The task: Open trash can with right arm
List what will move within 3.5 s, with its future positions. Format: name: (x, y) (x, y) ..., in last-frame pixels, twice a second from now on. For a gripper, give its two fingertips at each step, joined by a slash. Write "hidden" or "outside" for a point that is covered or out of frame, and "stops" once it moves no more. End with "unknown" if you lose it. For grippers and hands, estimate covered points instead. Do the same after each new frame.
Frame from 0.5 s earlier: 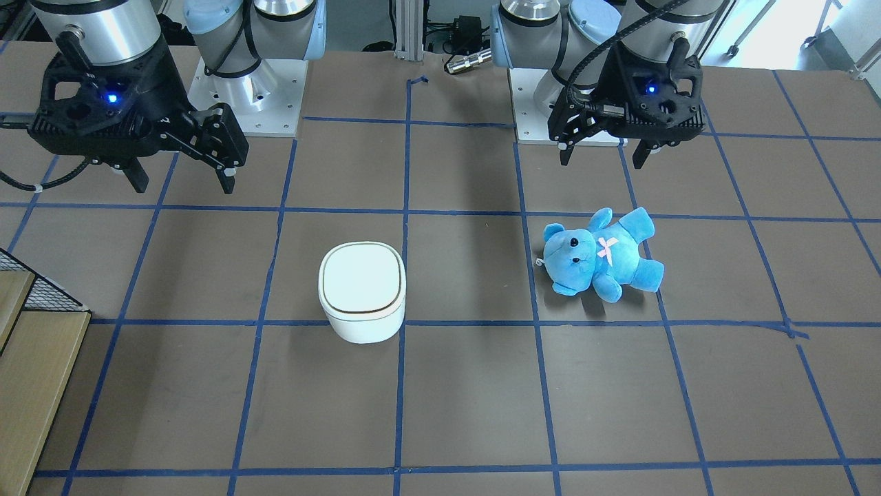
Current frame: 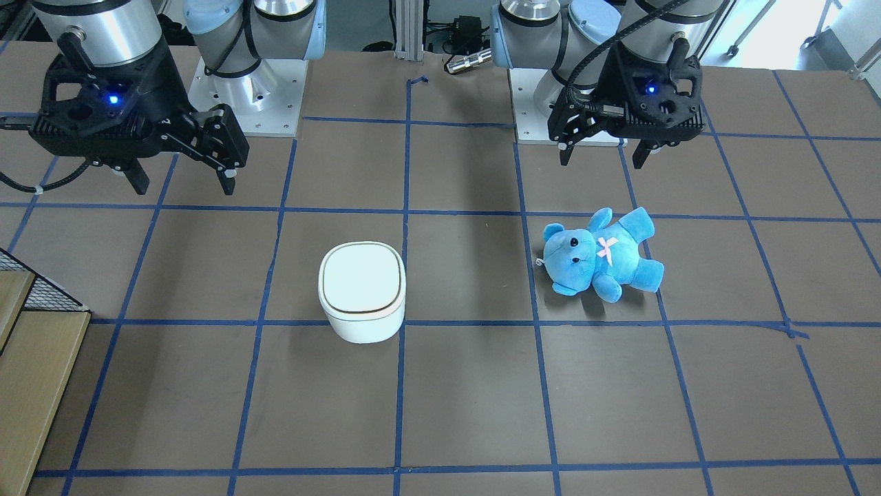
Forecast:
white trash can lid: (362, 277) (362, 277) (362, 277) (362, 277) (362, 277) (368, 272) (374, 266) (379, 262)
robot's right gripper: (227, 189)/(147, 187) (258, 228)/(221, 228) (305, 273)/(305, 273) (328, 277)/(328, 277) (331, 277)/(330, 277) (327, 245)/(293, 247) (274, 209)/(198, 209) (231, 204)/(150, 202)

